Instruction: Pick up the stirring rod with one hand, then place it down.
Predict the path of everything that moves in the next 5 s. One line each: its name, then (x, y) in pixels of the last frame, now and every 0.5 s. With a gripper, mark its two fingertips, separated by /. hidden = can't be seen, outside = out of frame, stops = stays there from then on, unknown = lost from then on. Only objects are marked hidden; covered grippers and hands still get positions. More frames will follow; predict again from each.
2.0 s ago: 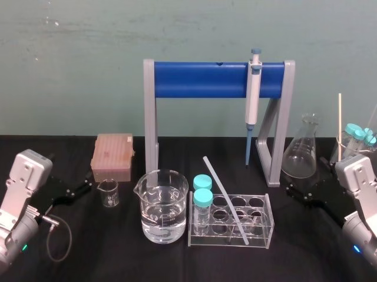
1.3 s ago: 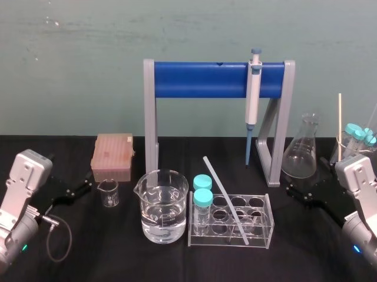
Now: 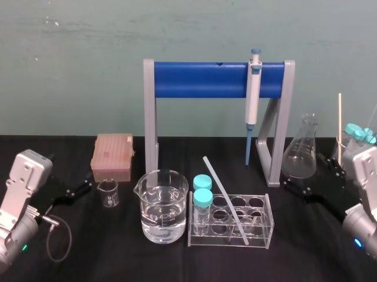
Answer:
white translucent stirring rod: (227, 200) (227, 200) (227, 200) (227, 200) (227, 200) (227, 200) (227, 200) (228, 195) (232, 181) (246, 153) (272, 122)
robot's right gripper: (284, 171)/(316, 156) (247, 165)/(274, 149) (212, 177)/(235, 157) (196, 178)/(218, 157) (191, 178)/(212, 158) (192, 177)/(211, 159) (197, 172)/(207, 163) (204, 169)/(206, 167) (211, 149)/(213, 147) (234, 124)/(236, 123) (275, 74)/(278, 72)

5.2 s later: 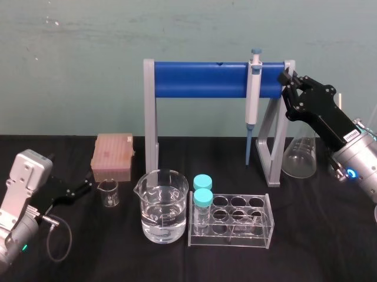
white translucent stirring rod: (283, 110) (283, 112) (282, 114) (282, 115) (281, 116) (279, 117) (279, 118) (269, 130) (257, 151) (246, 164) (238, 177)
robot's right gripper: (281, 72)/(284, 70) (282, 75)/(285, 74) (279, 76)/(282, 75) (279, 77)/(281, 75) (278, 77)/(280, 76) (276, 77)/(279, 76) (276, 78)/(278, 77) (267, 88)/(270, 86) (248, 114)/(250, 113) (235, 129)/(237, 127) (225, 143)/(227, 141)

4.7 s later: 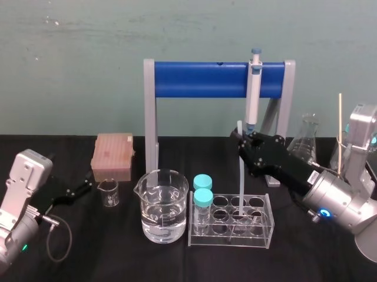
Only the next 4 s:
white translucent stirring rod: (242, 168) (236, 183) (234, 195) (235, 196) (232, 198) stops
robot's right gripper: (231, 133)/(232, 131) (223, 150)/(225, 148) (221, 162)/(222, 160) (221, 163)/(223, 161) (214, 165)/(225, 156) (210, 169)/(230, 152) (242, 171)/(267, 155) (278, 166)/(310, 155) (278, 166)/(310, 155)

